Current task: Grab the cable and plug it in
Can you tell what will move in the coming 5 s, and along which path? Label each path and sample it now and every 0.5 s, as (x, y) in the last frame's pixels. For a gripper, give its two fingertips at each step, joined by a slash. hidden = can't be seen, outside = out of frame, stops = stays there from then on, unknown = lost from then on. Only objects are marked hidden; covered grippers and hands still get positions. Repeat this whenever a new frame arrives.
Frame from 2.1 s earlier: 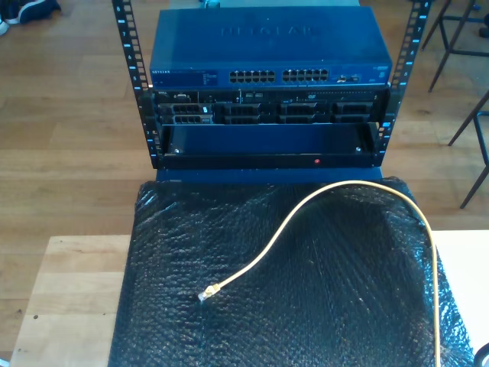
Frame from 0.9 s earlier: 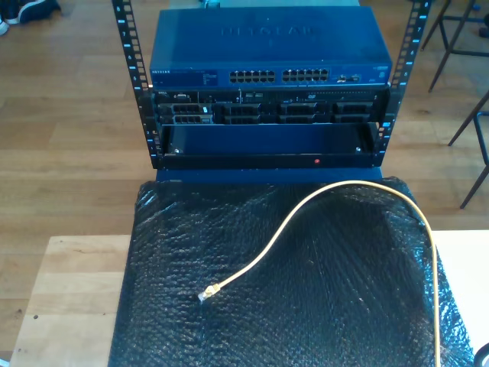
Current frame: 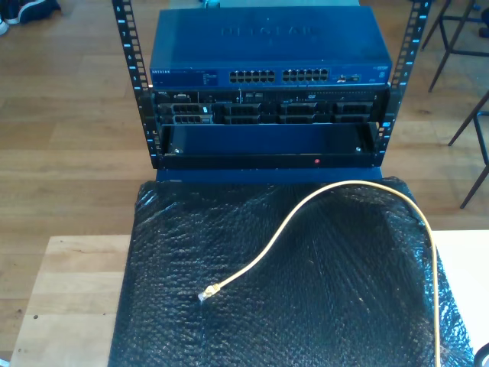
robot's left gripper: outside outside outside outside outside outside outside outside outside (18, 362)/outside (34, 358)/outside
robot's right gripper: outside outside outside outside outside outside outside outside (446, 212)/(419, 169) (397, 188)/(368, 149) (349, 180)/(319, 144)

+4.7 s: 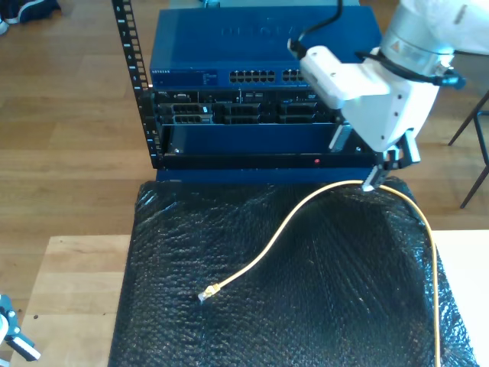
robot's left gripper: (24, 360)/outside (46, 351)/outside (67, 342)/outside (71, 337)/outside (67, 331)/outside (68, 330)/outside (67, 329)/outside (68, 332)/outside (69, 334)/outside stops
robot's right gripper: (375, 184)/(344, 147) (338, 177)/(308, 140) (304, 195)/(272, 161) (280, 211)/(250, 177) (257, 231)/(230, 195) (252, 249)/(226, 213) (246, 279)/(221, 242) (238, 295)/(214, 256) (235, 305)/(212, 268) (232, 306)/(210, 269) (231, 303)/(212, 273)

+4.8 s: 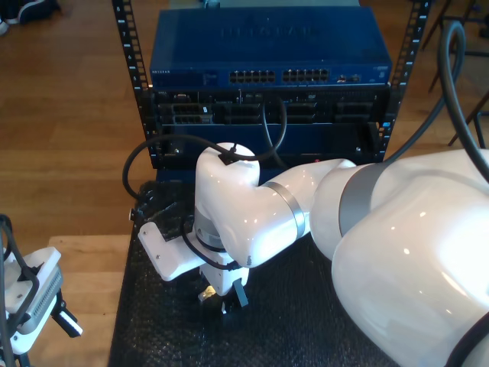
yellow ethernet cable: (344, 183) (344, 183) (344, 183) (344, 183) (344, 183) (344, 184) (357, 185) (384, 189) (422, 203) (427, 216) (423, 214)
robot's left gripper: (70, 335)/outside (70, 335)/outside (70, 335)/outside (70, 335)/outside (72, 333)/outside (72, 333)/outside (72, 333)/outside (115, 300)/(97, 348) (198, 234)/(189, 278) (240, 172)/(237, 214) (275, 152)/(272, 194)
robot's right gripper: (232, 305)/(211, 270) (230, 298)/(214, 271) (231, 294)/(218, 272) (230, 293)/(220, 276) (229, 293)/(221, 278) (227, 291)/(222, 281) (225, 288)/(222, 282) (253, 247)/(251, 241) (303, 218)/(302, 212) (326, 199)/(326, 193) (331, 176)/(330, 169)

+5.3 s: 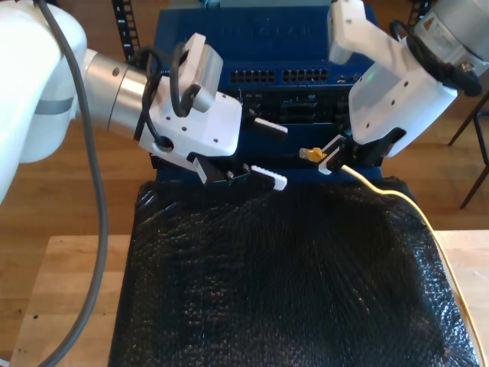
yellow ethernet cable: (420, 213) (419, 212) (418, 211) (418, 211) (418, 211) (418, 211) (418, 210) (418, 211) (415, 209) (412, 206) (409, 202)
robot's left gripper: (278, 139)/(277, 181) (289, 136)/(287, 179) (294, 133)/(294, 167) (294, 138)/(294, 165) (294, 147)/(294, 169) (296, 150)/(296, 164) (298, 156)/(298, 162) (299, 154)/(299, 160) (291, 136)/(291, 140) (285, 138)/(286, 142) (280, 134)/(280, 136)
robot's right gripper: (331, 167)/(330, 160) (327, 168)/(326, 162) (321, 168)/(320, 161) (321, 167)/(320, 160) (320, 167)/(320, 160) (320, 167)/(320, 160) (320, 165)/(319, 159) (325, 170)/(323, 143) (344, 161)/(334, 103) (358, 152)/(350, 84) (366, 147)/(354, 72)

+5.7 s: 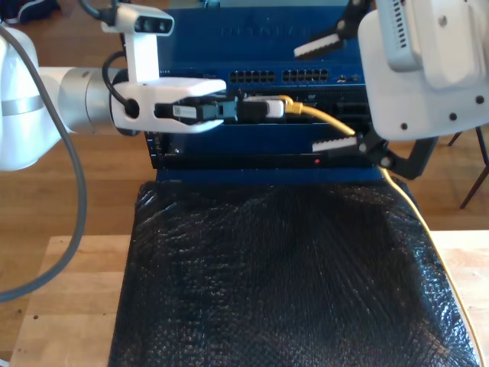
yellow ethernet cable: (404, 196) (401, 193) (395, 189) (390, 188) (387, 191) (386, 191) (384, 191) (383, 189) (383, 188) (381, 188) (387, 184)
robot's left gripper: (277, 111)/(274, 112) (273, 104)/(270, 105) (264, 87)/(260, 87) (263, 89)/(258, 89) (261, 91)/(257, 91) stops
robot's right gripper: (324, 142)/(308, 55) (330, 129)/(317, 39) (329, 112)/(324, 20) (319, 120)/(309, 29) (314, 113)/(307, 24) (293, 107)/(289, 51) (290, 108)/(286, 57) (289, 103)/(286, 64) (287, 103)/(284, 69) (284, 103)/(281, 73) (284, 93)/(283, 72)

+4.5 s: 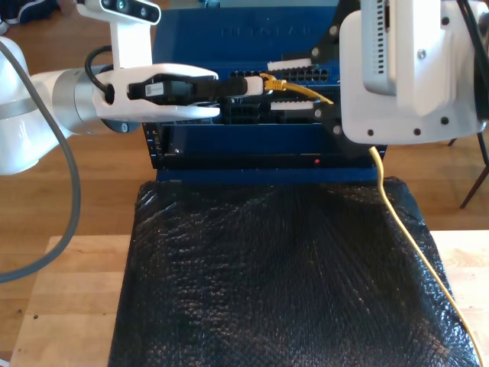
yellow ethernet cable: (381, 188) (387, 184) (387, 184) (386, 184) (384, 185) (380, 186) (386, 184) (411, 191) (429, 200) (436, 195) (439, 197)
robot's left gripper: (260, 92)/(255, 91) (260, 92)/(255, 91) (260, 92)/(255, 91) (260, 92)/(255, 91) (253, 70)/(233, 66) (242, 63)/(205, 54) (201, 83)/(188, 76) (152, 118)/(155, 128) (100, 171)/(98, 201) (13, 256)/outside outside
robot's right gripper: (284, 103)/(281, 73) (284, 93)/(283, 72) (282, 90)/(281, 72) (278, 90)/(277, 76) (277, 89)/(276, 78) (273, 93)/(272, 82) (279, 82)/(279, 72) (328, 78)/(328, 69) (350, 131)/(350, 123) (360, 156)/(361, 149) (366, 169)/(366, 162)

